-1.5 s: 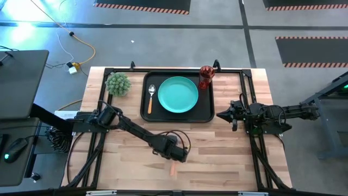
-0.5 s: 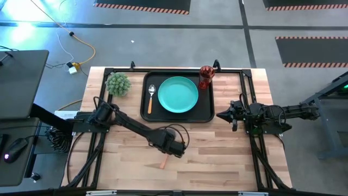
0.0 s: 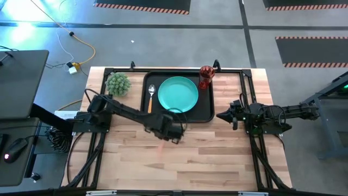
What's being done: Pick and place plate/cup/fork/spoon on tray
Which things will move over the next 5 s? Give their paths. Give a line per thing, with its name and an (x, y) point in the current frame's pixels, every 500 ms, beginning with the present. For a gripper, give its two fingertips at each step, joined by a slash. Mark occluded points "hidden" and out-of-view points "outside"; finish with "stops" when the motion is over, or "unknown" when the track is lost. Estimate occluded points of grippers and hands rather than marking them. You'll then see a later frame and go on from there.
fork with pink handle: (163, 136) (159, 119) (155, 103) (153, 95) (154, 96) (155, 99) stops
robot's left gripper: (165, 136)/(165, 136) (156, 116)/(156, 116) (153, 99)/(154, 99) (152, 95)/(153, 95) (154, 96)/(155, 96) (155, 99)/(156, 99) stops

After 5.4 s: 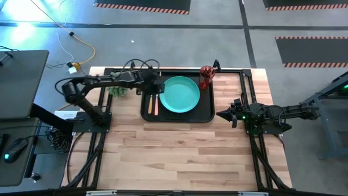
robot's left gripper: (157, 94)/(159, 94) (155, 87)/(158, 87) (149, 92)/(149, 94) (133, 108)/(132, 112) (129, 112)/(127, 115) (134, 116)/(133, 119) (137, 119)/(135, 121) stops
robot's right gripper: (216, 114)/(216, 114) (216, 114)/(216, 114) (217, 110)/(217, 110) (219, 103)/(219, 103) (219, 103)/(219, 103) (219, 103)/(219, 103) (223, 106)/(223, 106) (221, 108)/(221, 108) (218, 116)/(218, 116) stops

